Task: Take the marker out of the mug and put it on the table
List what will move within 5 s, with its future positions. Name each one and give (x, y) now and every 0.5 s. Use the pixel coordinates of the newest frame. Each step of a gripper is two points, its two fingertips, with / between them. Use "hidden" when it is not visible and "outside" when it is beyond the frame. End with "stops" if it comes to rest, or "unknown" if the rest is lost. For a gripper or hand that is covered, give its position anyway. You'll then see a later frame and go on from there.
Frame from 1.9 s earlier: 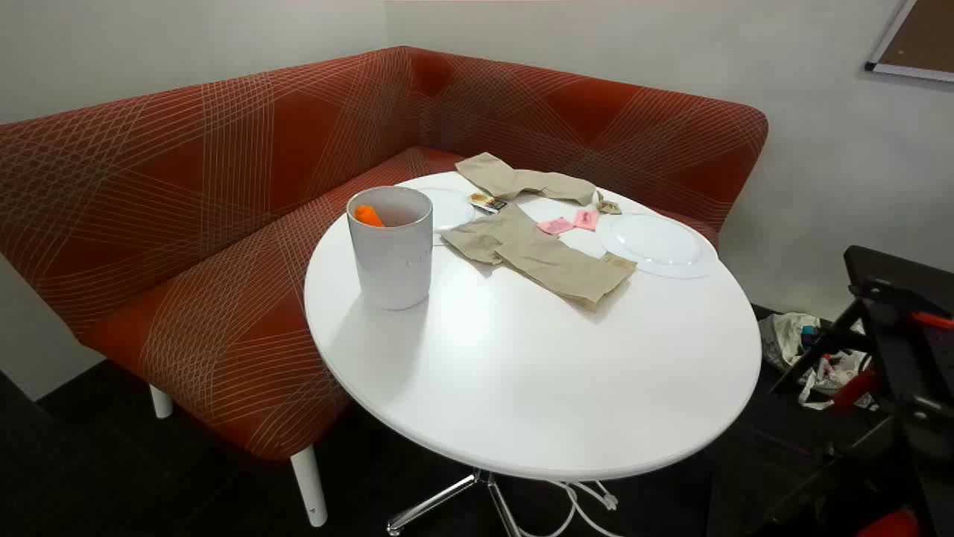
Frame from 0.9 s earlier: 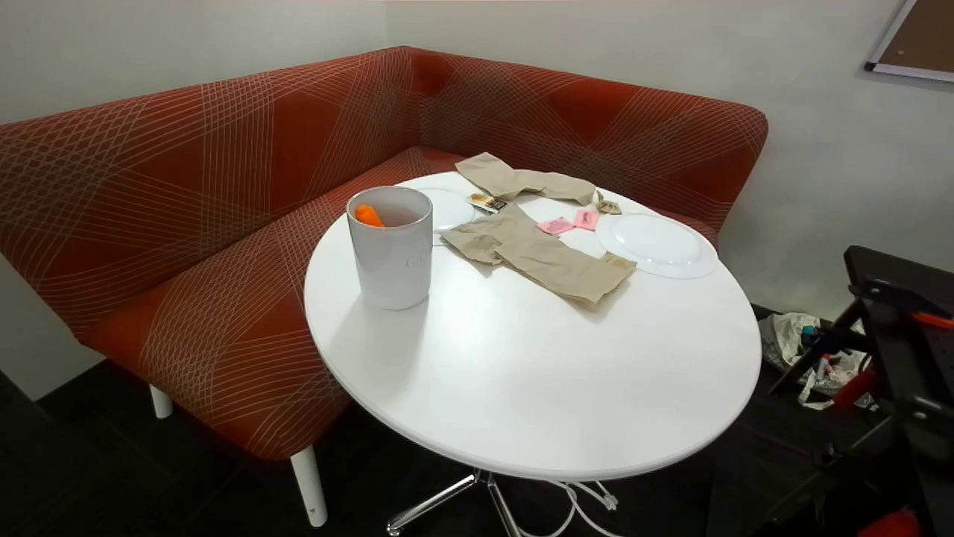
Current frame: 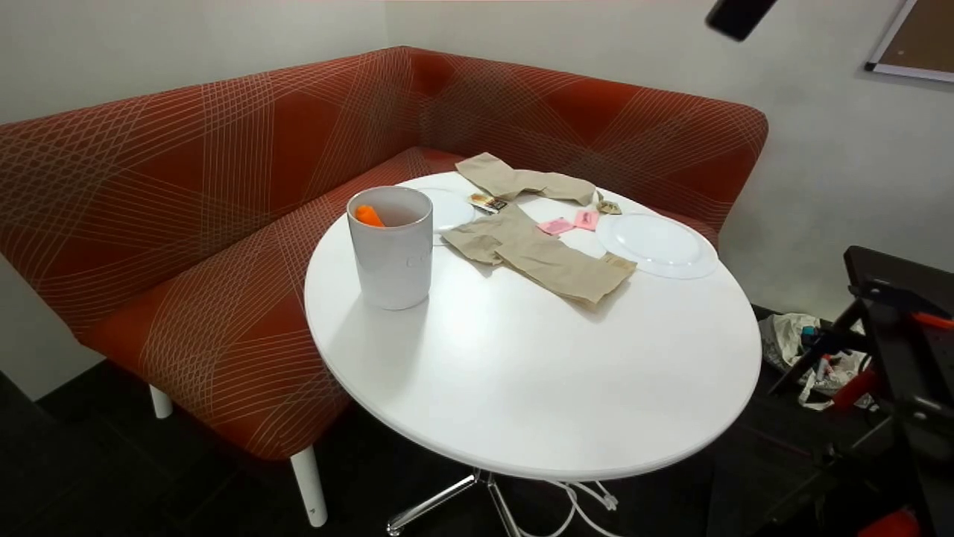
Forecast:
gripper: outside/(719, 25) (541, 47)/(531, 98) (453, 91)/(424, 138) (420, 122)/(386, 170) (410, 156)/(385, 192) (406, 178)/(386, 209) (400, 197)/(383, 224) (392, 206)/(375, 232) (382, 212)/(365, 236) (369, 214)/(357, 230) (359, 207)/(350, 218)

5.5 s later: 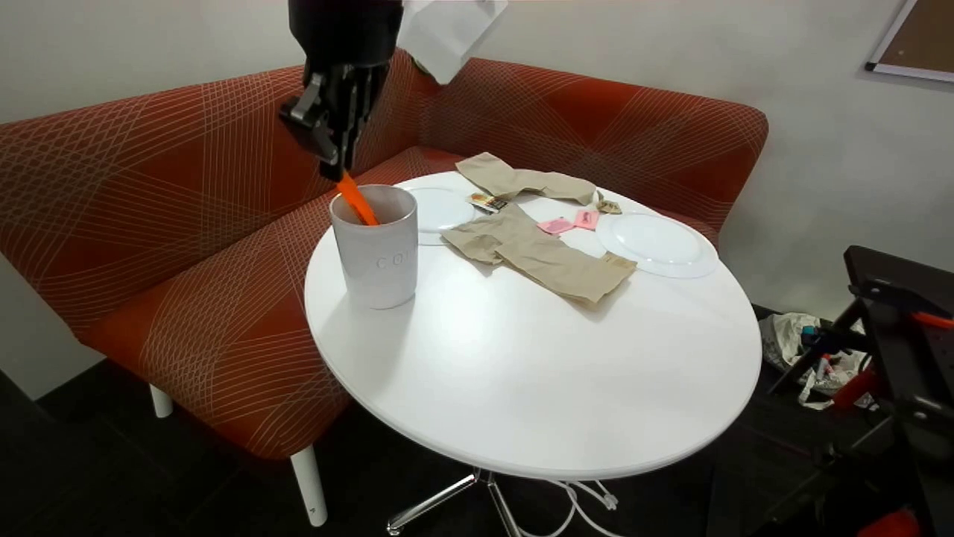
orange marker: (367, 218) (360, 121) (411, 14) (575, 0) (666, 80) (688, 174) (702, 269) (665, 319) (651, 342) (643, 351) (642, 353)
gripper: (340, 164)/(331, 174) (329, 54)/(318, 62) outside outside (656, 12)/(656, 18) (675, 137)/(675, 145) (676, 228)/(673, 236) (640, 272)/(634, 279) (621, 298)/(613, 305) (623, 303)/(606, 315) (621, 275)/(580, 299)

